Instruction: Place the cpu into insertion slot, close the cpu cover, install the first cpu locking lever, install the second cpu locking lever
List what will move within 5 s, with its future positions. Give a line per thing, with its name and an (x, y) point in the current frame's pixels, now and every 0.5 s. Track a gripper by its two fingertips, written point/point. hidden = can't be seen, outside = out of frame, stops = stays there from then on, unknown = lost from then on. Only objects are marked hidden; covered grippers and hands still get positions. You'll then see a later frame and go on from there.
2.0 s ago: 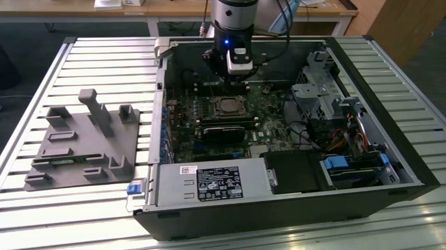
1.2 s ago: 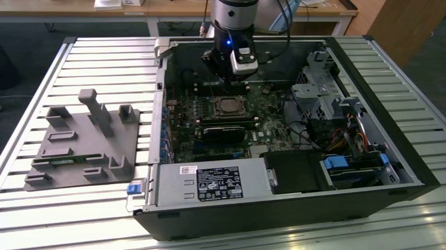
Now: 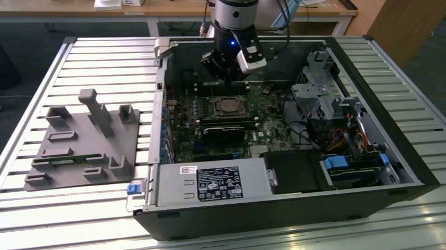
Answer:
gripper: (227, 94)/(226, 94) (225, 94)/(225, 94) (222, 94)/(222, 94) (220, 94)/(220, 94) (216, 94)/(216, 94) (214, 95)/(214, 95) (211, 94)/(210, 94) (208, 93)/(208, 93) (207, 91)/(206, 91) (205, 89)/(205, 89) (205, 87)/(205, 87)

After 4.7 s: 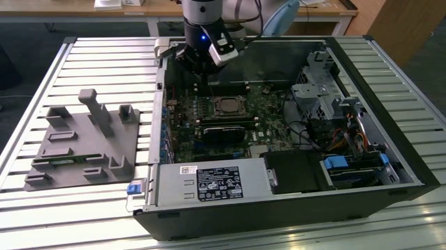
metal cpu locking lever: (212, 90) (212, 90) (213, 90) (215, 90) (218, 90) (221, 91) (224, 91) stops
gripper: (205, 88)/(205, 88) (205, 87)/(205, 87) (207, 86)/(207, 86) (215, 86)/(214, 86) (219, 85)/(219, 85) (219, 85)/(219, 85) (219, 85)/(219, 85) (219, 86)/(219, 86) (221, 86)/(221, 86) (221, 88)/(221, 88) (223, 89)/(222, 89)

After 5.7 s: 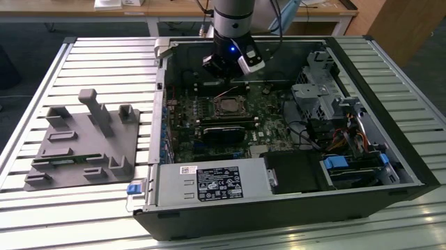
gripper: (226, 90)/(226, 90) (227, 91)/(227, 91) (229, 92)/(228, 92) (230, 92)/(230, 92) (232, 93)/(231, 93) (232, 95)/(232, 95) stops

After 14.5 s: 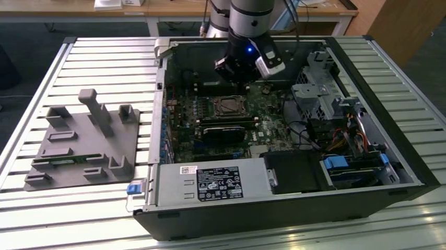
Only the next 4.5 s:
gripper: (238, 96)/(238, 96) (238, 96)/(238, 96) (238, 96)/(238, 96) (238, 99)/(238, 99) (238, 102)/(238, 102) (238, 106)/(237, 106) (238, 109)/(238, 109) (237, 110)/(237, 110) (233, 111)/(233, 111) (230, 113)/(229, 113)

